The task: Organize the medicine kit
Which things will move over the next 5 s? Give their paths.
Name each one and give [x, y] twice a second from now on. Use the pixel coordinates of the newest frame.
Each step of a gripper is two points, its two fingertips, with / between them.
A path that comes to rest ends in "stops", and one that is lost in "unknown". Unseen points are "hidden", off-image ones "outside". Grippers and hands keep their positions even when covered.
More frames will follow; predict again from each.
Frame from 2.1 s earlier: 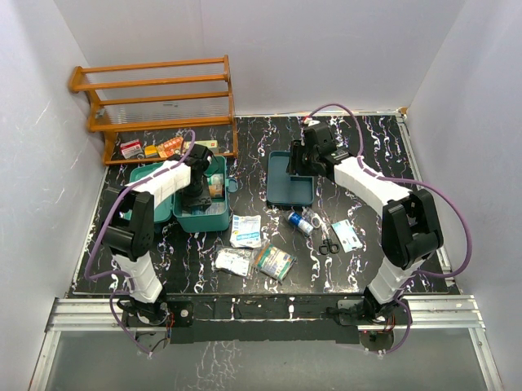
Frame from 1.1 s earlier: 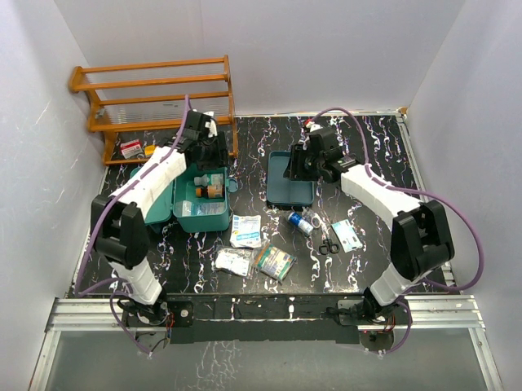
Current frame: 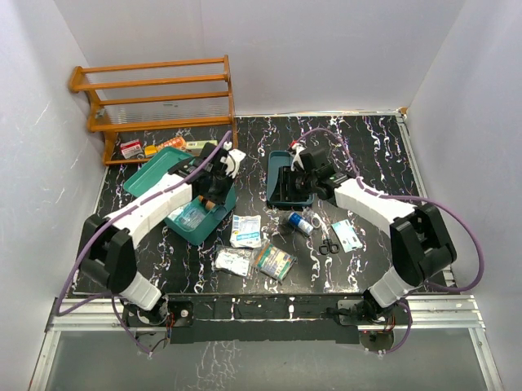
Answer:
white and blue packet: [245, 231] [245, 231] [245, 228] [258, 189] [252, 157] [253, 147] [246, 150] [233, 156] [198, 184] [188, 208] [186, 217]
robot's left gripper: [222, 200]/[223, 200] [214, 199]/[230, 205] [215, 183]/[235, 185] [212, 171]/[240, 173] [211, 150]/[232, 146] [232, 142]/[242, 139] [238, 146]/[240, 145] [226, 152]/[226, 152] [187, 188]/[188, 187] [180, 208]/[181, 207] [185, 218]/[187, 215]
robot's right gripper: [270, 200]/[281, 199] [255, 223]/[267, 223] [254, 220]/[255, 220] [265, 180]/[266, 179] [262, 135]/[263, 134] [262, 135]/[263, 135] [258, 136]/[258, 136] [260, 139]/[268, 136] [264, 150]/[274, 150] [264, 156]/[275, 156] [264, 158]/[275, 158]

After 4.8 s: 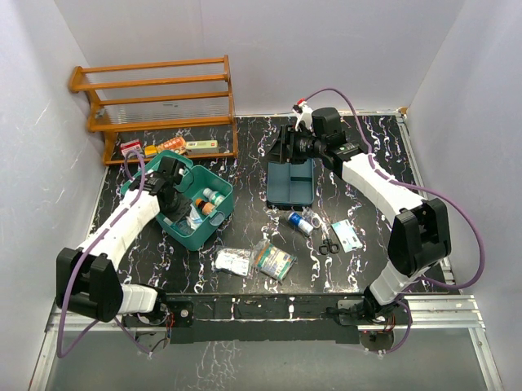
bag of green and orange plasters: [274, 261] [274, 261] [274, 261] [274, 261] [274, 261] [274, 261] [272, 259] [271, 246] [264, 214] [247, 196] [233, 202]
robot's left gripper: [184, 216]/[185, 215] [178, 214]/[186, 205] [182, 212]/[189, 206] [191, 196]/[201, 190] [188, 183]/[202, 180] [190, 191]/[203, 189] [192, 192]/[206, 190] [195, 194]/[211, 192] [203, 193]/[220, 191] [218, 197]/[229, 195] [224, 199]/[227, 198]
robot's right gripper: [264, 158]/[275, 158] [264, 158]/[275, 158] [265, 162]/[276, 163] [269, 197]/[283, 196] [285, 241]/[305, 244] [282, 258]/[296, 263] [284, 259]/[292, 263] [287, 250]/[289, 250] [280, 213]/[282, 214] [259, 197]/[260, 197] [250, 202]/[252, 202]

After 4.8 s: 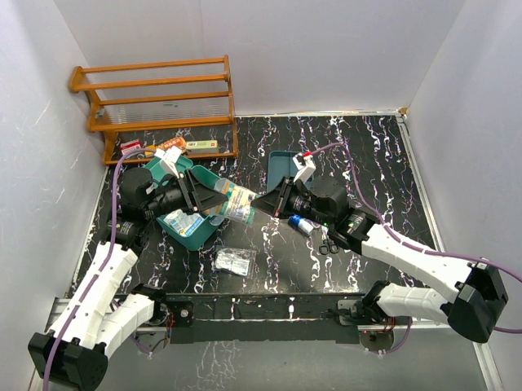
bag of green and orange plasters: [235, 202] [231, 203] [208, 201] [195, 201] [197, 208] [190, 214] [184, 219] stops
robot's left gripper: [222, 197]/[227, 196] [224, 200]/[225, 200] [203, 193]/[204, 193] [186, 199]/[187, 199] [195, 206]/[196, 206] [193, 217]/[194, 217] [173, 209]/[190, 212] [170, 200]/[186, 202] [183, 215]/[190, 216] [185, 221]/[191, 221] [174, 202]/[186, 199]
robot's right gripper: [252, 201]/[253, 202] [249, 203]/[252, 203] [259, 206]/[271, 208] [275, 207]/[287, 209] [283, 208]/[294, 207] [283, 209]/[293, 208] [282, 209]/[293, 207] [282, 209]/[292, 207] [277, 212]/[288, 211] [261, 219]/[274, 216] [244, 237]/[257, 229]

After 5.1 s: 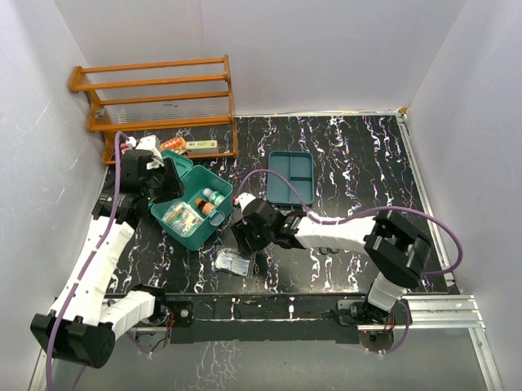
clear bag of white sachets: [234, 261] [234, 261] [234, 261] [233, 263] [237, 261] [243, 242] [244, 211] [237, 198] [233, 196] [214, 192] [195, 200]
robot's left gripper: [169, 189]/[182, 186] [165, 187]/[180, 183] [167, 184]/[182, 180] [154, 177]/[169, 171] [151, 178]/[167, 170] [163, 178]/[181, 172] [207, 191]/[223, 188] [222, 190]/[229, 193] [225, 191]/[226, 192] [205, 186]/[207, 187] [186, 193]/[188, 193]
robot's right gripper: [239, 249]/[252, 240] [241, 252]/[249, 246] [257, 250]/[259, 249] [235, 255]/[247, 244] [239, 254]/[241, 253] [249, 238]/[250, 237] [255, 209]/[257, 208] [243, 193]/[245, 192] [240, 195]/[242, 194] [246, 193]/[266, 186] [263, 183]/[281, 178]

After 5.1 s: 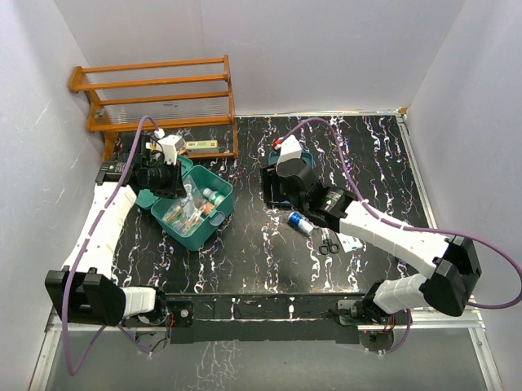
clear bag of white sachets: [191, 203] [187, 207] [183, 211] [182, 214] [182, 216] stops
robot's left gripper: [183, 194]/[186, 194] [182, 204]/[184, 204] [172, 203]/[178, 204] [165, 206]/[177, 207] [160, 208]/[174, 209] [169, 204]/[178, 203] [180, 222]/[187, 221] [180, 221]/[192, 221] [181, 192]/[197, 193] [173, 157]/[197, 155] [174, 172]/[202, 172]
robot's right gripper: [262, 184]/[280, 179] [256, 193]/[273, 185] [255, 195]/[271, 187] [254, 194]/[271, 186] [254, 195]/[271, 186] [256, 195]/[272, 187] [257, 196]/[273, 188] [257, 196]/[274, 188] [265, 192]/[282, 186] [300, 199]/[322, 200] [309, 217]/[324, 216]

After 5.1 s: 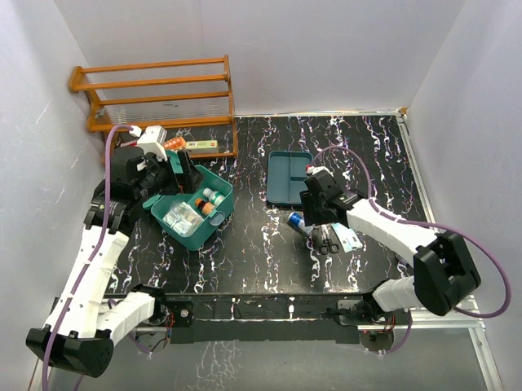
blue and white bandage roll: [300, 223] [297, 224] [295, 224] [256, 194] [234, 151] [233, 150] [230, 153] [221, 158] [202, 170] [198, 180] [197, 189]
robot's left gripper: [176, 175]/[204, 175] [195, 174]/[219, 174] [208, 167]/[229, 164] [221, 169]/[234, 164] [229, 157]/[235, 154] [228, 151]/[233, 150] [229, 150]/[232, 150] [217, 152]/[220, 153] [199, 167]/[202, 170] [194, 181]/[198, 184] [195, 186]/[199, 188]
robot's right gripper: [307, 221]/[321, 218] [296, 229]/[306, 226] [295, 232]/[300, 230] [253, 200]/[258, 198] [232, 163]/[234, 162] [230, 163]/[233, 163] [230, 165]/[232, 165] [237, 162]/[248, 161] [259, 176]/[275, 176] [264, 184]/[281, 184] [266, 180]/[283, 180]

